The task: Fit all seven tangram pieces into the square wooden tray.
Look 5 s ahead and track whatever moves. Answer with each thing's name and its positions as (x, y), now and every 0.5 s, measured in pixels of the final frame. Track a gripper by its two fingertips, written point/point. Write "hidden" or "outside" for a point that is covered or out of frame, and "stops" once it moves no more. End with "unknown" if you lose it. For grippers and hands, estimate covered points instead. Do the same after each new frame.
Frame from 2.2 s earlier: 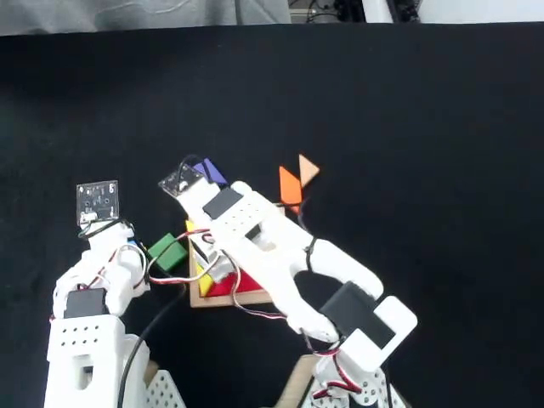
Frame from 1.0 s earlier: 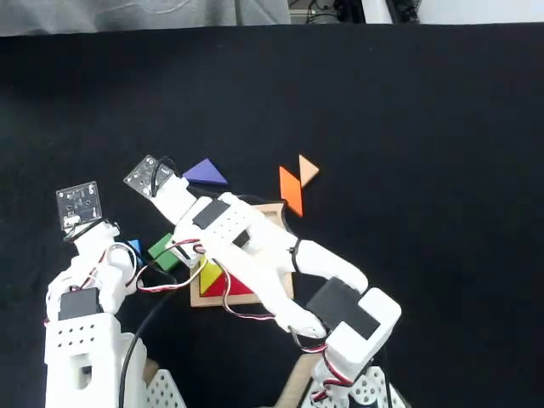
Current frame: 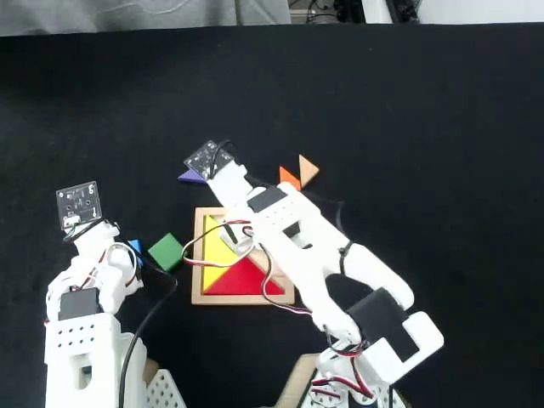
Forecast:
orange parallelogram: (291, 190) (291, 190) (291, 190) (291, 190) (291, 190) (291, 190) (291, 190) (291, 190) (291, 190) (287, 199) (282, 214)
right gripper: (243, 242)/(249, 238) (239, 262)/(245, 257) (271, 229)/(278, 225) (290, 195)/(305, 193) (277, 186)/(305, 184) (271, 190)/(304, 186) (272, 194)/(303, 186) (278, 193)/(303, 188) (280, 192)/(302, 188) (276, 201)/(297, 195) (271, 215)/(292, 208)

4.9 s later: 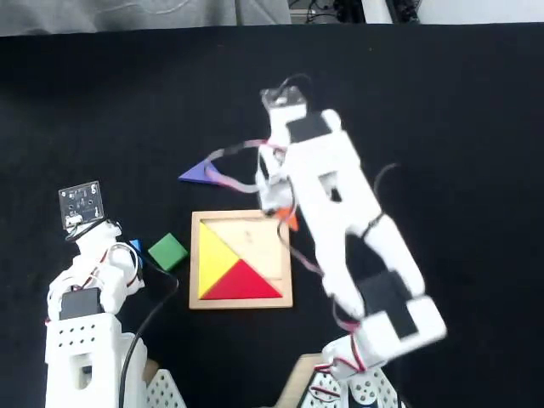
orange parallelogram: (284, 207) (275, 242) (273, 265) (278, 269) (274, 267) hidden hidden hidden hidden hidden (269, 265)
right gripper: (273, 208)/(294, 201) (264, 244)/(285, 237) (260, 269)/(282, 260) (265, 268)/(287, 259) (270, 255)/(289, 244) (276, 290)/(288, 273) (277, 286)/(285, 274) (274, 278)/(281, 269) (266, 264)/(273, 256) (259, 250)/(266, 243) (255, 241)/(262, 235)

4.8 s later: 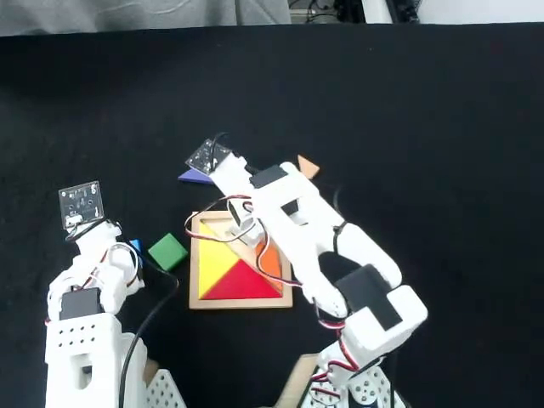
left gripper: (125, 252)/(120, 254) (125, 252)/(120, 254) (125, 252)/(120, 254) (125, 252)/(120, 254) (125, 252)/(120, 254) (125, 249)/(120, 251) (127, 242)/(122, 243) (130, 238)/(125, 238) (137, 239)/(132, 238) (131, 229)/(126, 228) (136, 220)/(130, 221)
right gripper: (254, 241)/(261, 235) (256, 240)/(262, 235) (258, 239)/(264, 234) (260, 239)/(266, 234) (266, 242)/(272, 237) (290, 234)/(296, 229) (305, 230)/(311, 224) (305, 232)/(311, 227) (305, 233)/(311, 228) (314, 226)/(321, 221) (325, 176)/(338, 173)

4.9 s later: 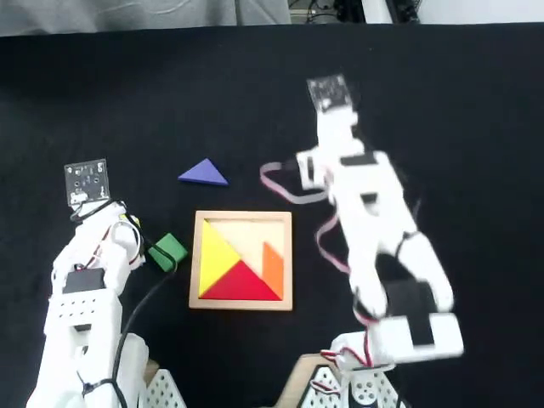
small tan triangle: hidden (307, 170) (307, 170) (307, 171) (308, 172) (294, 184) (268, 213) (261, 245) (256, 258) stops
right gripper: (327, 179)/(339, 176) (315, 164)/(334, 161) (315, 162)/(334, 160) (306, 169)/(324, 165) (302, 173)/(318, 169) (288, 184)/(301, 180) (262, 213)/(275, 208) (255, 243)/(267, 238) (249, 256)/(262, 252) (246, 259)/(259, 254) (241, 263)/(258, 255)

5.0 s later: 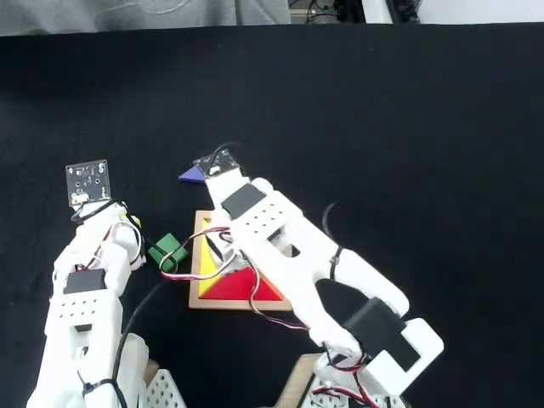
left gripper: (138, 221)/(132, 222) (138, 221)/(132, 222) (138, 221)/(132, 222) (138, 221)/(132, 222) (139, 221)/(133, 222) (139, 221)/(133, 222) (139, 221)/(133, 222) (139, 221)/(133, 222) (141, 222)/(133, 222) (173, 238)/(151, 234) (180, 258)/(153, 242)
right gripper: (241, 263)/(258, 255) (274, 240)/(290, 234) (270, 246)/(282, 241) (260, 246)/(270, 241) (249, 246)/(259, 241) (243, 247)/(252, 242) (244, 252)/(252, 247) (244, 256)/(252, 251) (276, 236)/(284, 232) (312, 214)/(320, 212) (320, 210)/(327, 208)

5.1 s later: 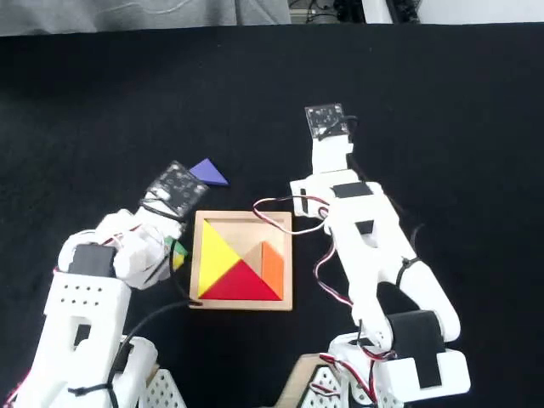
green square: (167, 252) (167, 252) (167, 251) (167, 250) (167, 251) (172, 226) (215, 227) (241, 227) (242, 230) (241, 235) (243, 243)
left gripper: (180, 262)/(153, 243) (183, 261)/(157, 243) (183, 260)/(158, 242) (184, 263)/(159, 243) (178, 259)/(157, 243) (184, 234)/(162, 218) (226, 235)/(205, 218) (251, 236)/(231, 218) (252, 238)/(231, 220) (251, 244)/(230, 226) (255, 251)/(234, 234)
right gripper: (320, 210)/(327, 208) (320, 210)/(327, 208) (319, 210)/(327, 208) (318, 211)/(326, 209) (318, 211)/(326, 209) (323, 210)/(331, 208) (346, 204)/(353, 203) (360, 200)/(367, 200) stops

